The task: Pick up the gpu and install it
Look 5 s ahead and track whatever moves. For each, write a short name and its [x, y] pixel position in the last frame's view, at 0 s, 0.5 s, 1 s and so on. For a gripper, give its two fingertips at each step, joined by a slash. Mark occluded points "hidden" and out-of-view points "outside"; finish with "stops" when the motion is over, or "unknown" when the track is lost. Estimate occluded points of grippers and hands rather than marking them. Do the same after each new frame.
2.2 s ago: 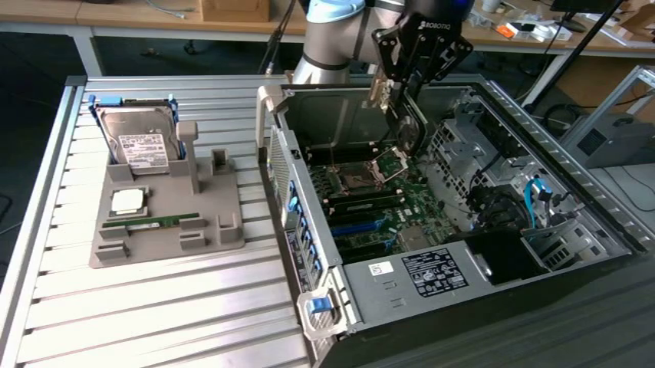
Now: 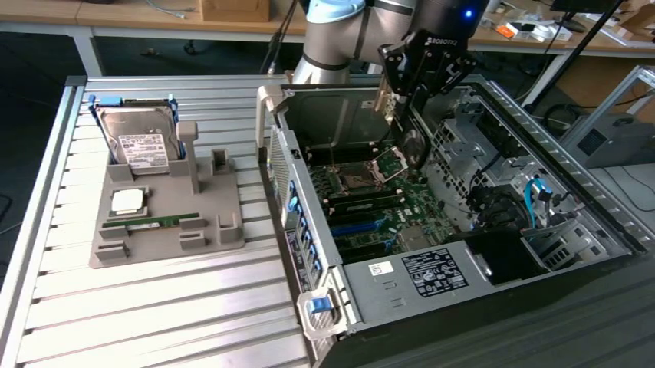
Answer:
graphics card: [406, 127] [408, 129] [409, 132] [411, 134] [413, 137] [416, 138] [419, 139] [422, 140] [424, 141] stops
robot gripper: [407, 113]/[414, 111] [409, 116]/[416, 114] [411, 119]/[418, 117] [412, 121]/[419, 119] [416, 124]/[423, 122] [418, 125]/[426, 123] [421, 126]/[428, 124] [424, 127]/[431, 125] [426, 128]/[433, 126] stops

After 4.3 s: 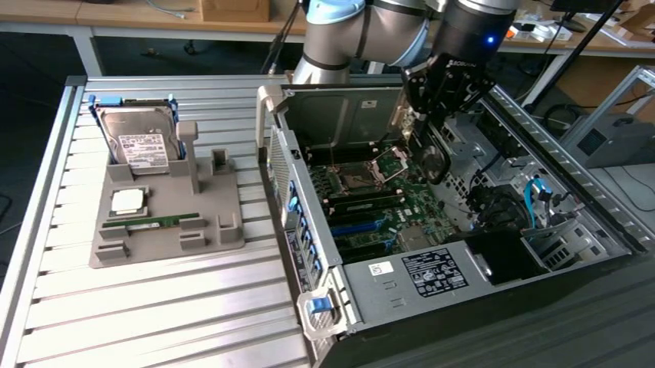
graphics card: [426, 141] [428, 142] [429, 143] [431, 144] [433, 146] [433, 147] [432, 148] [432, 150] [430, 151] stops
robot gripper: [427, 129]/[434, 127] [429, 130]/[436, 128] [430, 131]/[438, 129] [432, 132]/[440, 130] [434, 133]/[441, 131] [434, 135]/[441, 133] [433, 136]/[440, 134] [433, 137]/[440, 135] [431, 139]/[438, 137] stops

